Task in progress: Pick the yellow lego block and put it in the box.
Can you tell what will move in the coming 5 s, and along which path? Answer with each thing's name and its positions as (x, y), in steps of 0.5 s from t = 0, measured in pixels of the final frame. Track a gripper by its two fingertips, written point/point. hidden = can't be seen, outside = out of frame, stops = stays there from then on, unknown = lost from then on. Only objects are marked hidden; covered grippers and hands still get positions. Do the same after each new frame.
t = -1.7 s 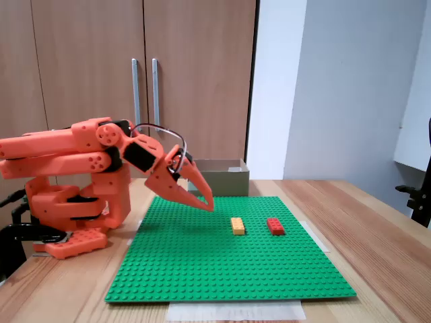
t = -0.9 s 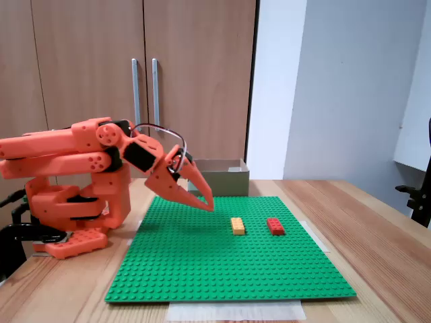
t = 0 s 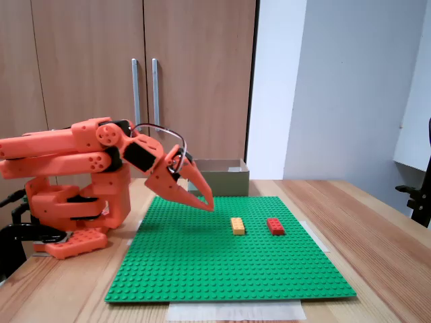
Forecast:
gripper: (208, 221)/(208, 221) (208, 221)/(208, 221) (208, 221)/(208, 221) (208, 221)/(208, 221) (204, 225)/(204, 225) (197, 208)/(203, 206) (214, 197)/(231, 195) (229, 201)/(265, 201) (224, 220)/(259, 225) (223, 224)/(257, 227) (222, 232)/(250, 234)

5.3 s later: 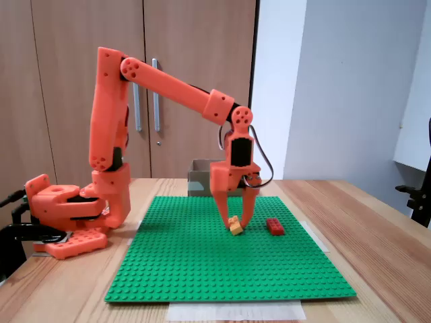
yellow lego block: (235, 225) (229, 221) (224, 186) (218, 113) (223, 95) (220, 110) (224, 129) (222, 151) (223, 166) hidden hidden
gripper: (225, 233)/(239, 233) (225, 225)/(234, 225) (220, 191)/(230, 190) (215, 117)/(222, 112) (221, 98)/(226, 92) (215, 111)/(219, 106) (220, 130)/(224, 127) (217, 154)/(222, 152) (218, 170)/(223, 168) (216, 181)/(220, 179) (219, 177)/(227, 171)

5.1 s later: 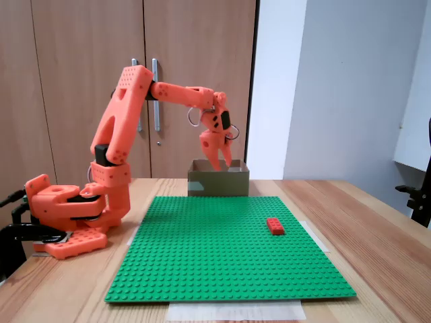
gripper: (219, 174)/(229, 167) (217, 155)/(225, 147) (217, 135)/(221, 129) (245, 116)/(245, 116) (260, 93)/(260, 93) (249, 119)/(249, 119) (237, 136)/(237, 136) (226, 167)/(226, 167) (222, 196)/(222, 195) (219, 210)/(219, 210) (212, 219)/(212, 219)

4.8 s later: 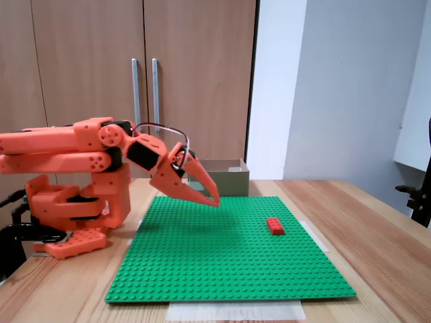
gripper: (215, 215)/(215, 215) (207, 221)/(207, 221) stops

